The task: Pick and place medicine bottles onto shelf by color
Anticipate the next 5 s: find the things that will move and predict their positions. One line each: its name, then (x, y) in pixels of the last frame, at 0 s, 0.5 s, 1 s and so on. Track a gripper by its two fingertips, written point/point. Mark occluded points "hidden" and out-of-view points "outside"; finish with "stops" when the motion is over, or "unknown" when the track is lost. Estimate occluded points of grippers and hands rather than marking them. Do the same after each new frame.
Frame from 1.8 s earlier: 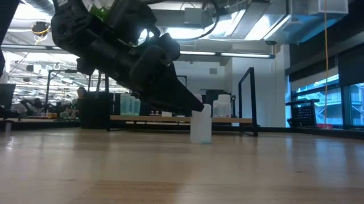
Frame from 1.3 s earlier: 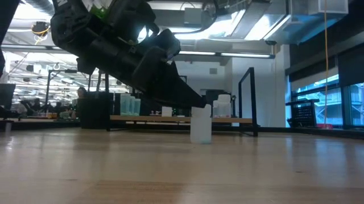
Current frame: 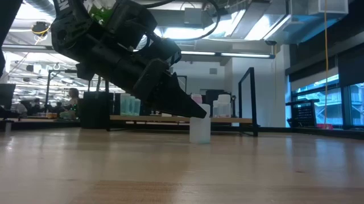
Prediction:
white medicine bottle: (200, 124) (200, 123) (200, 123) (196, 100) (176, 68) (167, 97) (163, 100) (163, 100) (163, 100) (164, 102) (164, 103)
robot's left gripper: (201, 116)/(204, 115) (201, 116)/(204, 115) (202, 115)/(203, 114) (203, 92)/(205, 90) (176, 62)/(181, 60) (166, 92)/(171, 92) (162, 95)/(168, 95) (162, 95)/(168, 95) (162, 95)/(168, 95) (162, 96)/(168, 96) (161, 100)/(167, 100)

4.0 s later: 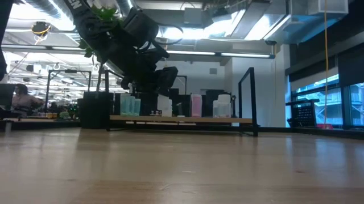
green medicine bottle: (125, 104) (126, 104) (126, 104) (124, 107) (112, 118) (99, 129) stops
robot's left gripper: (162, 95)/(168, 95) (162, 96)/(168, 96) (161, 100)/(167, 100) (165, 97)/(171, 96) (169, 91)/(175, 91) (164, 96)/(170, 96) (161, 99)/(167, 99) (162, 98)/(168, 98) (163, 101)/(169, 101) (163, 102)/(169, 102) (161, 102)/(172, 102)

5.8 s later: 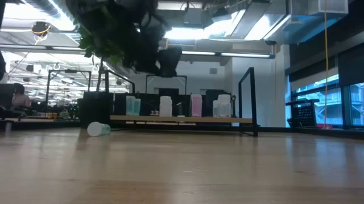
green medicine bottle: (99, 129) (99, 129) (99, 129) (99, 129) (99, 129) (99, 129) (99, 129) (98, 129) (97, 129) (89, 122) (71, 106)
robot's left gripper: (163, 75)/(176, 76) (138, 74)/(152, 72) (106, 97)/(125, 88) (84, 110)/(105, 105) (85, 124)/(107, 122) (89, 129)/(111, 127) (87, 131)/(108, 130) (87, 134)/(107, 134) (90, 134)/(102, 134) (82, 126)/(87, 127) (62, 108)/(65, 106)

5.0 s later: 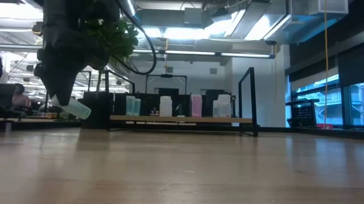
green medicine bottle: (71, 106) (49, 92) (24, 105) (4, 119) (2, 123) (3, 131) stops
robot's left gripper: (62, 108)/(65, 106) (38, 88)/(43, 82) outside/(7, 81) outside outside outside outside/(8, 104) (14, 101)/(23, 95) outside outside outside

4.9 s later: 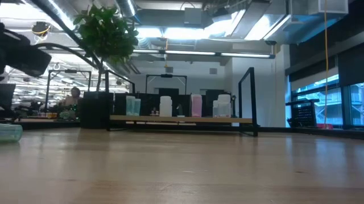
green medicine bottle: (3, 133) (3, 133) (3, 133) (3, 133) (1, 125) (3, 102) (3, 81) hidden hidden hidden hidden

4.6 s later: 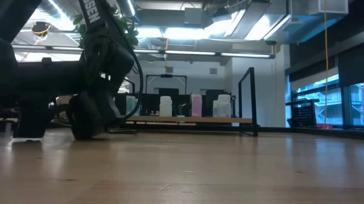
robot's left gripper: outside outside outside outside outside outside outside (38, 75)/(31, 71) outside outside outside

